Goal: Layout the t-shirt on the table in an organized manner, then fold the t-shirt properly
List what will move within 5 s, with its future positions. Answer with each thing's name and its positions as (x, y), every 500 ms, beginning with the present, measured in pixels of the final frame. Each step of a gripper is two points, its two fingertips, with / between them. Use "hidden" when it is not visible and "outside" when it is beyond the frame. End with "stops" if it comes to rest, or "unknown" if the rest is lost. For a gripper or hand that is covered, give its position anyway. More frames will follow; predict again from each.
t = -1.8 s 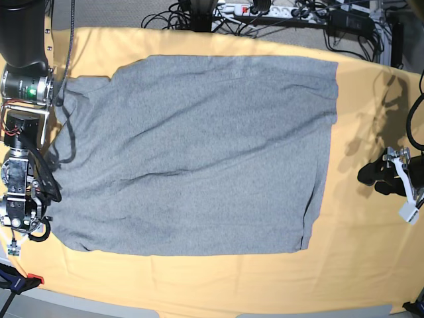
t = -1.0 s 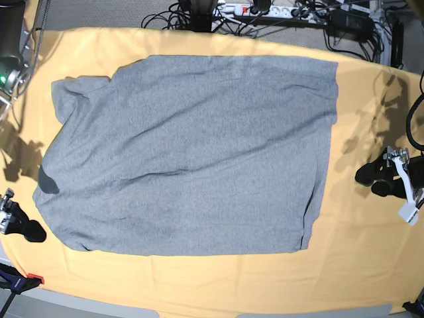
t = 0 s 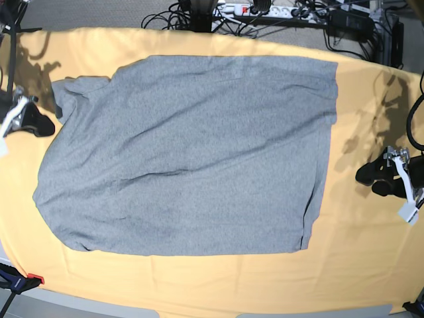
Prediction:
grey t-shirt: (191, 156) (191, 156) (191, 156) (191, 156) (189, 156) (187, 155) (184, 154) (179, 151) (170, 144) stops
robot's left gripper: (375, 191)/(359, 182) (374, 191)/(359, 182) (374, 191)/(359, 181) (374, 191)/(359, 181) (374, 191)/(359, 181) (374, 191)/(359, 181) (374, 191)/(359, 181) (374, 191)/(359, 181) (371, 183)/(357, 174) (351, 142)/(339, 134) (321, 114)/(309, 104)
robot's right gripper: (52, 138)/(52, 138) (63, 120)/(49, 121) (68, 119)/(58, 116) (70, 121)/(69, 121) (57, 118)/(55, 118) (43, 106)/(41, 106) (13, 123)/(11, 122) (12, 118)/(9, 118) (22, 111)/(3, 105) (21, 112)/(1, 106) (19, 113)/outside

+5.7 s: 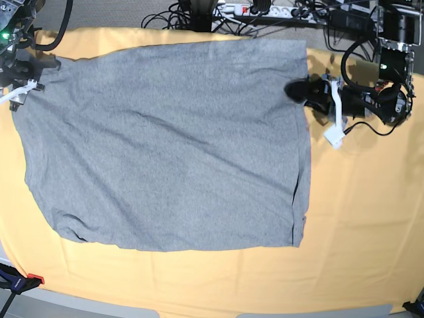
grey t-shirt: (170, 144) (170, 153) (173, 159) (175, 159) (175, 159) (175, 159) (175, 159) (173, 160) (170, 162) (175, 158) (180, 153)
robot's left gripper: (293, 100)/(291, 98) (329, 149)/(329, 148) (348, 156)/(348, 155) (349, 156)/(349, 156) (349, 156)/(349, 156) (349, 156)/(349, 156) (349, 156)/(349, 156) (343, 166)/(343, 165) (346, 165)/(346, 165) (363, 168)/(363, 167) (356, 143)/(356, 143)
robot's right gripper: (17, 114)/outside (22, 120)/(9, 117) (68, 100)/(50, 105) (70, 86)/(48, 84) (51, 80)/(32, 74) (64, 87)/(52, 81) (70, 77)/(67, 77) (65, 98)/(62, 99) (60, 100)/(58, 101) (54, 105)/(52, 106) (56, 93)/(55, 94)

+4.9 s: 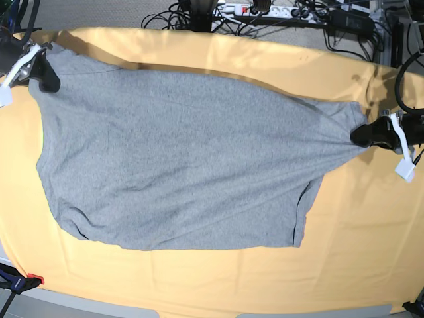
grey t-shirt: (180, 154) (183, 152) (182, 151) (183, 150) (183, 150) (183, 150) (183, 150) (183, 150) (184, 151) (190, 155) (197, 160)
robot's left gripper: (357, 144)/(356, 143) (362, 142)/(348, 134) (355, 136)/(355, 136) (370, 173)/(356, 162) (368, 215)/(348, 213) (353, 227)/(334, 235) (327, 225)/(308, 234) (323, 227)/(300, 231) (305, 224)/(304, 224) (318, 270)/(316, 271) (342, 264)/(341, 264)
robot's right gripper: (57, 93)/(55, 93) (56, 93)/(54, 94) (57, 88)/(46, 92) (23, 101)/(1, 106) (20, 108)/outside (20, 107)/outside (21, 106)/outside (22, 105)/(0, 110) (22, 105)/(0, 110) (23, 108)/(2, 114) (29, 132)/(8, 140)

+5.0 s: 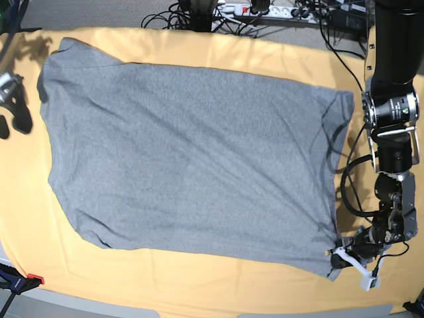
grey t-shirt: (197, 160) (195, 157) (194, 157) (194, 157) (194, 157) (195, 158) (197, 161) (199, 180) (196, 190) (194, 182) (194, 173)
robot's left gripper: (342, 264)/(341, 264) (329, 221)/(328, 221) (325, 223)/(324, 224) (325, 223)/(324, 224) (325, 222)/(324, 222) (325, 222)/(324, 222) (331, 261)/(330, 261) (344, 290)/(343, 290) (317, 289)/(315, 289) (304, 238)/(303, 238) (332, 240)/(331, 240)
robot's right gripper: (29, 132)/(8, 140) (74, 202)/(49, 209) (81, 251)/(62, 245) (78, 236)/(60, 224) (93, 230)/(76, 219) (83, 225)/(82, 225) (65, 243)/(64, 243) (55, 267)/(54, 267) (70, 266)/(69, 266) (83, 221)/(82, 221) (71, 205)/(70, 206)

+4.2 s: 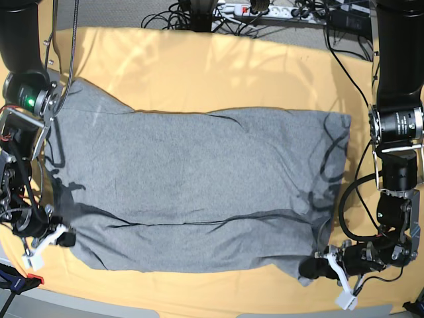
grey t-shirt: (194, 187) (194, 178) (194, 172) (194, 171) (194, 171) (193, 170) (193, 170) (193, 170) (191, 172) (188, 174) (191, 171)
robot's left gripper: (308, 273)/(306, 273) (307, 242)/(306, 241) (349, 242)/(348, 242) (355, 245)/(345, 245) (356, 247)/(345, 247) (355, 242)/(343, 242) (355, 243)/(344, 243) (354, 243)/(343, 243) stops
robot's right gripper: (76, 249)/(75, 248) (75, 220)/(74, 220) (67, 199)/(66, 200) (78, 209)/(57, 212) (89, 238)/(69, 236) (108, 228)/(90, 223) (113, 243)/(96, 241) (111, 240)/(110, 241) (94, 273)/(93, 273) (120, 280)/(119, 280) (127, 244)/(125, 244)

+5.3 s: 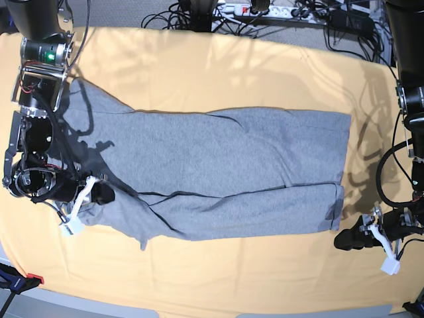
robot's right gripper: (116, 201)/(115, 201) (121, 201)/(112, 208) (115, 227)/(99, 229) (124, 208)/(111, 205) (127, 219)/(125, 219) (125, 257)/(124, 257) (132, 272)/(130, 272) (144, 284)/(142, 285) (124, 308)/(100, 312) (153, 252)/(135, 257) (143, 243)/(130, 246)

